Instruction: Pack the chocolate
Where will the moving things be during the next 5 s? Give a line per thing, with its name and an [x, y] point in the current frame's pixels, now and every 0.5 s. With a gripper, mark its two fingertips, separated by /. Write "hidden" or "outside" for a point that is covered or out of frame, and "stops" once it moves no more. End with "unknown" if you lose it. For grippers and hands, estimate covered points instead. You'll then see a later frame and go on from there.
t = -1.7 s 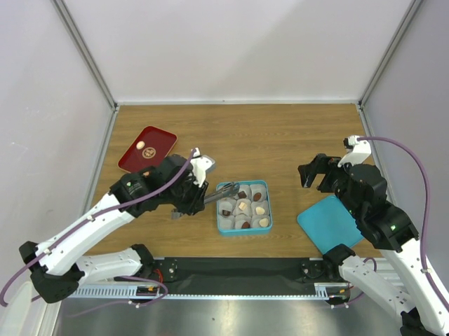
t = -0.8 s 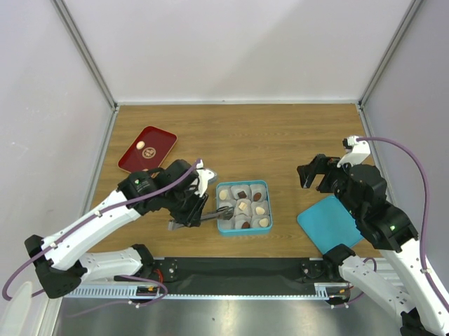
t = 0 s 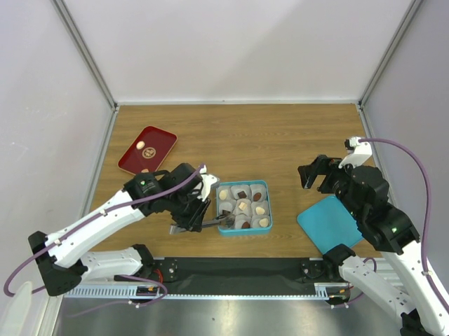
metal tongs: [203, 225] [204, 225] [203, 219] [193, 182] [188, 153] [195, 162] [199, 173] stops
robot's left gripper: [195, 226]/[200, 230] [195, 225]/[201, 230] [192, 223]/[200, 228] [187, 179]/[198, 183] [185, 161]/[195, 160] [190, 175]/[201, 174] [188, 182]/[206, 180] [187, 168]/[209, 166] [189, 161]/[212, 160] [194, 166]/[215, 166] [195, 166]/[216, 166]
robot's right gripper: [300, 167]/[325, 168] [300, 167]/[326, 168] [300, 167]/[326, 168] [299, 167]/[324, 168] [299, 169]/[324, 170] [298, 171]/[324, 172] [302, 174]/[326, 181] [321, 174]/[326, 180] [319, 190]/[321, 193] [318, 199]/[322, 204] [319, 200]/[320, 201]

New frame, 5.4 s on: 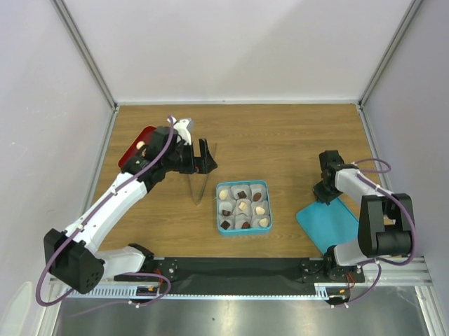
blue square box lid: [330, 225] [321, 156] [292, 130] [268, 107] [264, 109] [266, 114] [272, 124] [264, 148] [249, 174] [241, 189] [239, 199]
robot's left gripper: [195, 164]/[216, 165] [204, 131]/[218, 132] [228, 146]/[225, 135] [246, 150]/[239, 131] [259, 142]/[249, 124] [255, 126]/[250, 118] [254, 115]/[253, 113] [250, 136]/[249, 134] [233, 165]/[232, 165] [228, 178]/[228, 177] [227, 187]/[227, 186]
robot's right gripper: [319, 200]/[319, 200] [314, 134]/[314, 134] [283, 107]/[283, 107] [271, 97]/[271, 97] [266, 100]/[266, 100] [273, 124]/[273, 124] [275, 158]/[282, 155] [282, 172]/[300, 169] [278, 171]/[291, 179] [275, 179]/[289, 187] [265, 181]/[276, 186]

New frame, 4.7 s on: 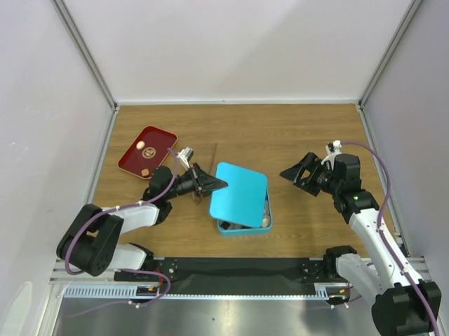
blue square box lid: [239, 195] [239, 202] [242, 209] [243, 205] stops
robot's left gripper: [227, 184]/[227, 183] [227, 192]/[227, 191] [228, 200]/[228, 199] [230, 192]/[230, 191] [232, 194]/[232, 193] [234, 188]/[234, 187] [233, 193]/[233, 188] [232, 193]/[233, 186] [228, 199]/[235, 193] [224, 201]/[235, 195] [219, 201]/[233, 196]
robot's right gripper: [281, 174]/[294, 182] [262, 185]/[274, 190] [262, 189]/[274, 194] [263, 191]/[275, 196] [263, 190]/[274, 195] [262, 189]/[272, 196] [263, 192]/[267, 195] [264, 192]/[267, 194] stops

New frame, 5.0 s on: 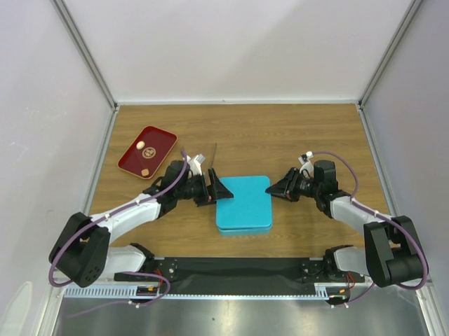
robot's left gripper: [219, 201]/[233, 196] [211, 203]/[226, 198] [213, 199]/[227, 197] [214, 200]/[227, 198] [218, 193]/[228, 192] [224, 195]/[230, 194] [226, 197]/[233, 197] [226, 197]/[233, 197] [226, 197]/[233, 197] [225, 198]/[232, 197] [217, 161]/[235, 163]
robot's right gripper: [267, 190]/[269, 192] [268, 191]/[270, 193] [269, 192]/[272, 194] [267, 193]/[269, 194] [269, 191]/[275, 195] [267, 190]/[270, 192] [262, 203]/[264, 204] [232, 217]/[234, 217] [222, 219]/[224, 219] [217, 225]/[220, 225] [241, 184]/[255, 184]

